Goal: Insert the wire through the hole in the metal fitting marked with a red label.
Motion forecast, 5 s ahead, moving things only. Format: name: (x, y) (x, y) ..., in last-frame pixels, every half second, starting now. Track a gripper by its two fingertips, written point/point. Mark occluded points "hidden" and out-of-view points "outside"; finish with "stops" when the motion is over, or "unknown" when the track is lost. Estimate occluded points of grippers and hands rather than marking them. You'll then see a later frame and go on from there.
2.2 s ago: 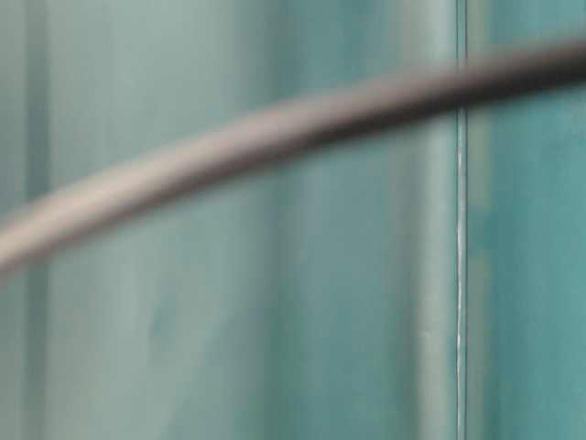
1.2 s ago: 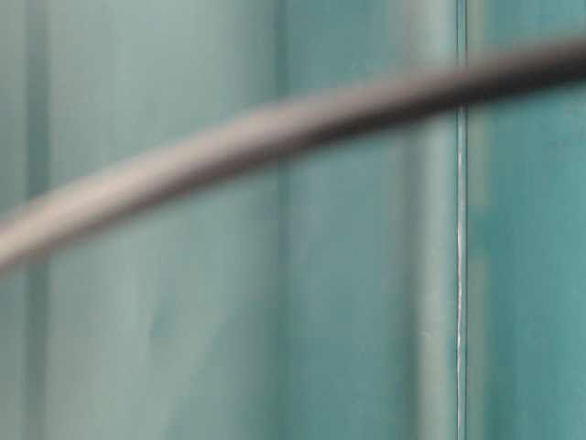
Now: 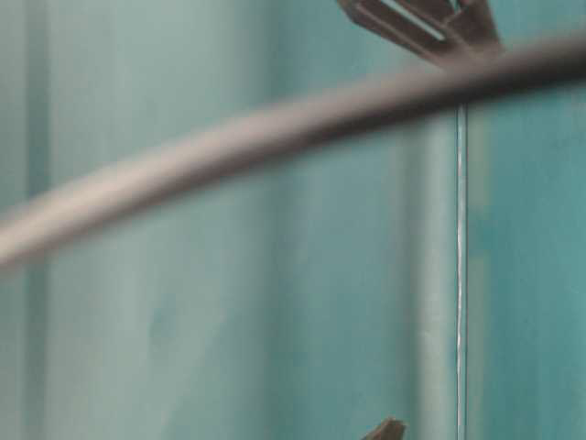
thin white wire: hidden hidden hidden hidden hidden hidden hidden (584, 98) (552, 108) (519, 116) (512, 112)
right gripper: (470, 74)/(499, 55) (531, 82)/(565, 57) (575, 81)/(584, 60) outside outside outside outside (578, 77)/(584, 66) (545, 73)/(558, 61) (512, 68)/(530, 55) (507, 62)/(525, 48)
left gripper: (393, 421)/(404, 427) (392, 414)/(414, 438) (392, 413)/(414, 437) (392, 413)/(414, 437) (392, 413)/(414, 437) (392, 413)/(414, 436) (391, 413)/(413, 435) (386, 410)/(409, 430) (372, 406)/(393, 425) (358, 401)/(377, 421) (349, 403)/(364, 422)

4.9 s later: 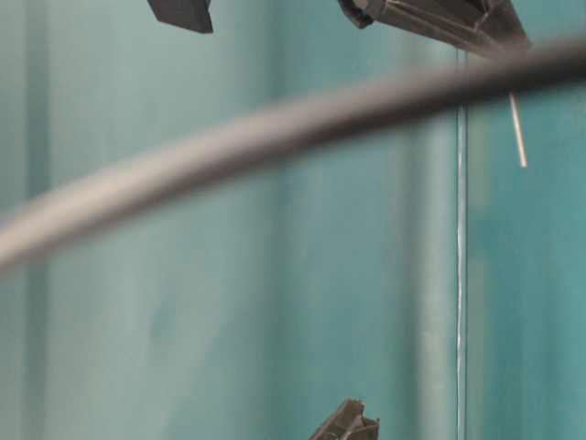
thin white wire: (516, 114) (501, 107) (511, 94) (543, 76) hidden hidden hidden hidden hidden hidden hidden
right gripper: (509, 64)/(527, 50) (501, 54)/(519, 38) (514, 34)/(532, 20) (542, 14)/(558, 5) outside outside outside outside outside outside outside
left gripper: (354, 401)/(373, 421) (340, 409)/(351, 423) (364, 416)/(376, 421) (427, 415)/(441, 421) (491, 421)/(505, 427) (539, 422)/(553, 426) (561, 412)/(574, 416) (569, 407)/(582, 411) (568, 404)/(582, 408) (563, 397)/(580, 402) (562, 396)/(580, 401)

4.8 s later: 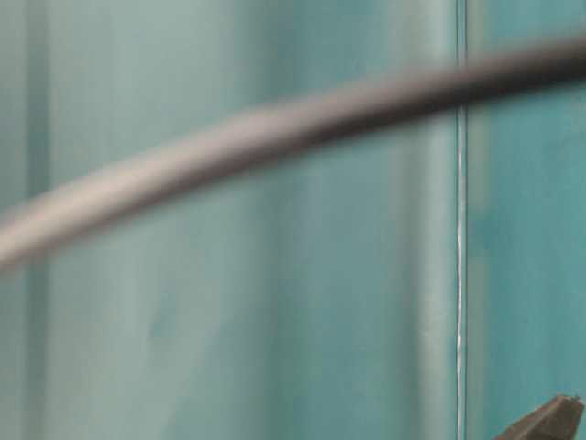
left gripper: (562, 396)/(580, 401) (562, 396)/(580, 402) (566, 398)/(582, 404) (569, 401)/(584, 406) (572, 403)/(584, 408) (575, 403)/(584, 409) (579, 404)/(584, 410) outside outside outside outside

